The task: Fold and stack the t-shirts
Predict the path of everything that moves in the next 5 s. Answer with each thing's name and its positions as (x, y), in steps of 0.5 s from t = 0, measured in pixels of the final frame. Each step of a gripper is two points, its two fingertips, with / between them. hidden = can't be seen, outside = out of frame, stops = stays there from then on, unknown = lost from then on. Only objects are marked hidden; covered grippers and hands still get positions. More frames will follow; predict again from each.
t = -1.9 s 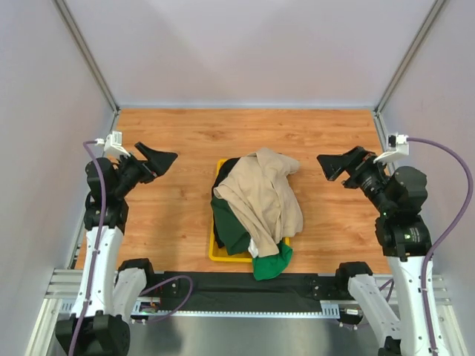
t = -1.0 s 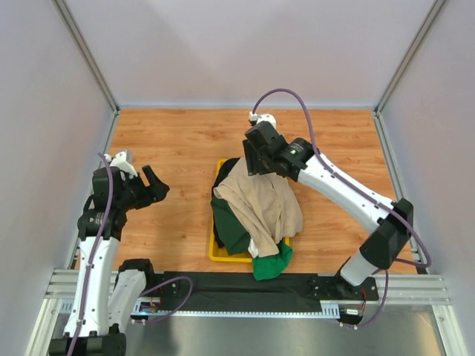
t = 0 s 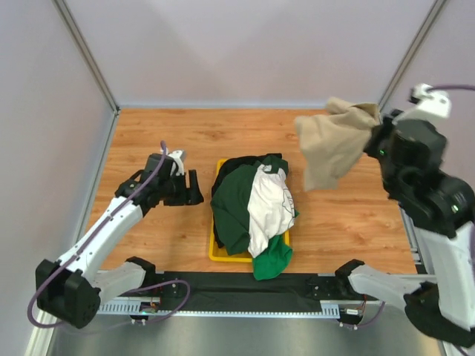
beige t-shirt: (334, 140) (355, 203) (351, 199) (346, 213) (334, 207) (318, 202) (286, 199) (262, 194) (262, 194) (262, 194) (261, 187)
yellow bin of clothes: (250, 210) (250, 210) (239, 198) (186, 156) (146, 136) (145, 136) (131, 137) (126, 137) stops
robot's left gripper: (185, 200)/(203, 200) (212, 213)/(221, 212) (209, 194)/(210, 194) (129, 144)/(139, 143) (89, 123)/(113, 116) (187, 122)/(207, 122) (155, 154)/(174, 148) (188, 172)/(209, 172) (204, 212)/(224, 216) (193, 218)/(214, 222) (190, 216)/(211, 221)
robot's right gripper: (373, 127)/(373, 127) (370, 155)/(370, 155) (360, 164)/(360, 164) (344, 174)/(344, 174) (336, 174)/(336, 174) (331, 172)/(331, 172) (287, 160)/(292, 160) (306, 185)/(328, 193) (296, 214)/(307, 219) (290, 217)/(295, 219) (293, 216)/(293, 216)

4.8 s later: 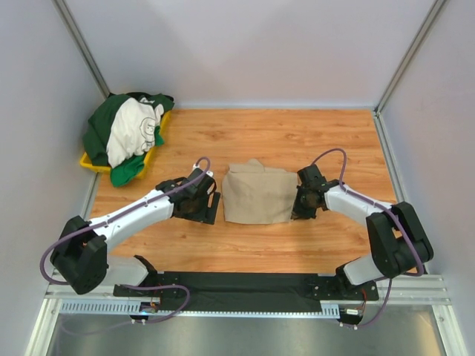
beige t-shirt: (260, 194) (262, 171) (280, 188) (292, 200) (294, 198) (293, 193) (280, 213) (261, 217) (248, 206) (247, 196) (250, 187)
robot's left gripper: (191, 217)/(212, 221) (187, 200)/(209, 203) (190, 197)/(212, 201) (231, 234)/(249, 240) (261, 237)/(261, 237) (210, 189)/(210, 189) (127, 133)/(127, 133) (197, 108)/(197, 108) (187, 150)/(203, 155) (192, 162)/(205, 163) (203, 139)/(218, 139)
robot's right gripper: (292, 217)/(292, 217) (266, 116)/(266, 116) (325, 116)/(325, 116) (347, 166)/(347, 166) (349, 168)/(349, 168) (378, 152)/(378, 152) (450, 193)/(450, 193) (355, 152)/(361, 156) (328, 159)/(351, 173) (293, 161)/(314, 171) (303, 142)/(321, 152)

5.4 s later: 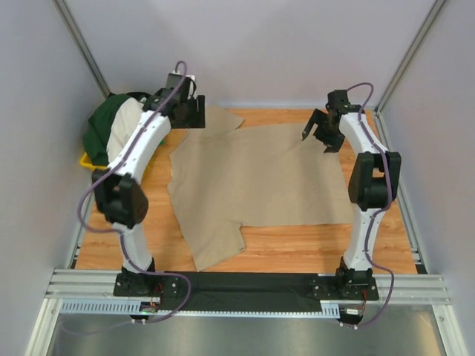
beige t-shirt: (252, 181) (252, 181) (252, 181) (252, 180) (254, 175) (256, 170) (257, 165) (257, 158) (257, 158) (257, 158) (261, 149)
robot's left gripper: (188, 126)/(204, 126) (187, 237)/(202, 239) (192, 268)/(205, 267) (202, 259)/(202, 259) (198, 246)/(198, 246) (192, 220)/(192, 220) (196, 173)/(196, 173) (194, 143)/(198, 142) (173, 179)/(189, 176) (178, 198)/(192, 193) (188, 163)/(188, 163)
robot's right gripper: (304, 140)/(324, 151) (318, 179)/(341, 193) (322, 201)/(343, 219) (336, 209)/(350, 228) (339, 214)/(342, 218) (344, 212)/(344, 212) (346, 180)/(346, 180) (335, 148)/(346, 161) (333, 176)/(348, 194) (337, 176)/(345, 185) (343, 163)/(343, 163)

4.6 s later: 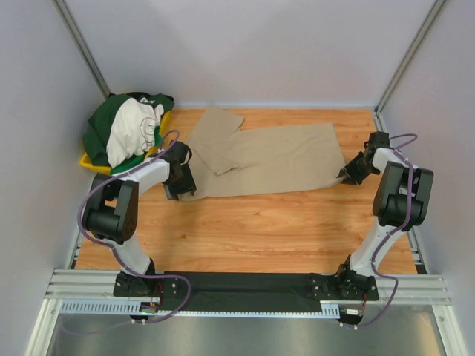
beige t-shirt: (257, 158) (262, 146) (258, 175) (255, 191) (255, 191) (255, 191) (255, 191) (255, 191) (255, 196) (255, 203) (255, 205)
robot's left gripper: (179, 198)/(192, 193) (184, 153)/(184, 153) (174, 223)/(174, 223) (169, 202)/(177, 198) (197, 127)/(205, 125) (206, 134)/(218, 133) (216, 135)/(216, 135) (209, 135)/(209, 135) (191, 155)/(191, 155) (180, 195)/(180, 195) (177, 214)/(186, 211)
robot's right gripper: (339, 177)/(342, 182) (346, 160)/(346, 160) (344, 213)/(345, 215) (346, 188)/(358, 208) (328, 146)/(345, 160) (318, 141)/(338, 150) (324, 155)/(334, 159) (328, 158)/(328, 158) (333, 173)/(333, 173) (341, 185)/(341, 185) (321, 171)/(343, 181)

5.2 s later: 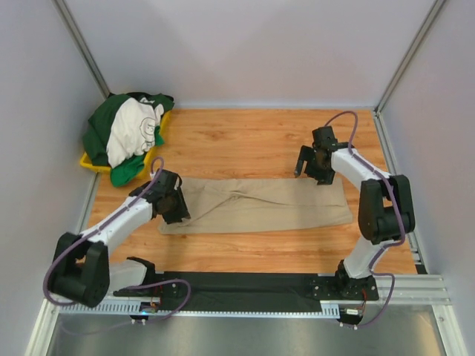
beige t-shirt: (255, 205) (260, 200) (250, 209) (248, 210) (249, 208) (251, 200) (253, 191) stops
robot's left gripper: (182, 219)/(189, 216) (201, 198)/(207, 195) (238, 134)/(246, 131) (200, 122)/(218, 120) (191, 202)/(206, 201) (192, 203)/(208, 202) (197, 224)/(212, 223) (202, 246)/(216, 245) (207, 250)/(221, 249) (211, 253)/(224, 253) (217, 257)/(220, 258)
robot's right gripper: (298, 176)/(318, 183) (285, 187)/(304, 193) (241, 229)/(263, 233) (247, 164)/(268, 170) (242, 157)/(260, 160) (244, 126)/(262, 135) (246, 116)/(268, 123) (271, 238)/(294, 241) (259, 250)/(280, 253) (259, 260)/(270, 262) (262, 267)/(265, 268)

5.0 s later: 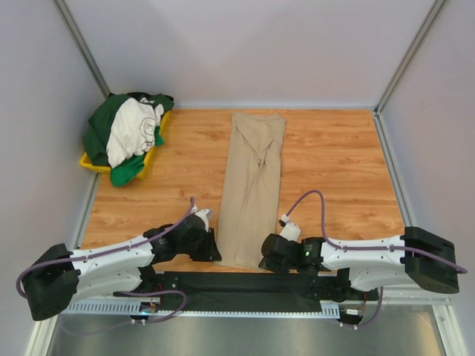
beige t-shirt: (252, 191) (253, 184) (254, 166) (254, 164) (254, 162) (254, 162) (254, 162) (254, 162) (253, 165) (250, 173) (248, 181)
robot's left gripper: (217, 257)/(221, 258) (220, 238)/(220, 238) (226, 190)/(226, 190) (224, 175)/(224, 175) (226, 158)/(233, 157) (206, 158)/(217, 156) (206, 206)/(217, 204) (213, 207)/(223, 204) (220, 203)/(224, 202) (223, 205)/(223, 205) (213, 211)/(213, 211)
robot's right gripper: (261, 266)/(265, 268) (275, 252)/(275, 252) (280, 202)/(280, 202) (277, 186)/(277, 186) (272, 169)/(288, 174) (275, 162)/(295, 169) (268, 201)/(281, 206) (271, 202)/(271, 202) (270, 202)/(271, 202) (276, 210)/(276, 211) (279, 220)/(279, 220)

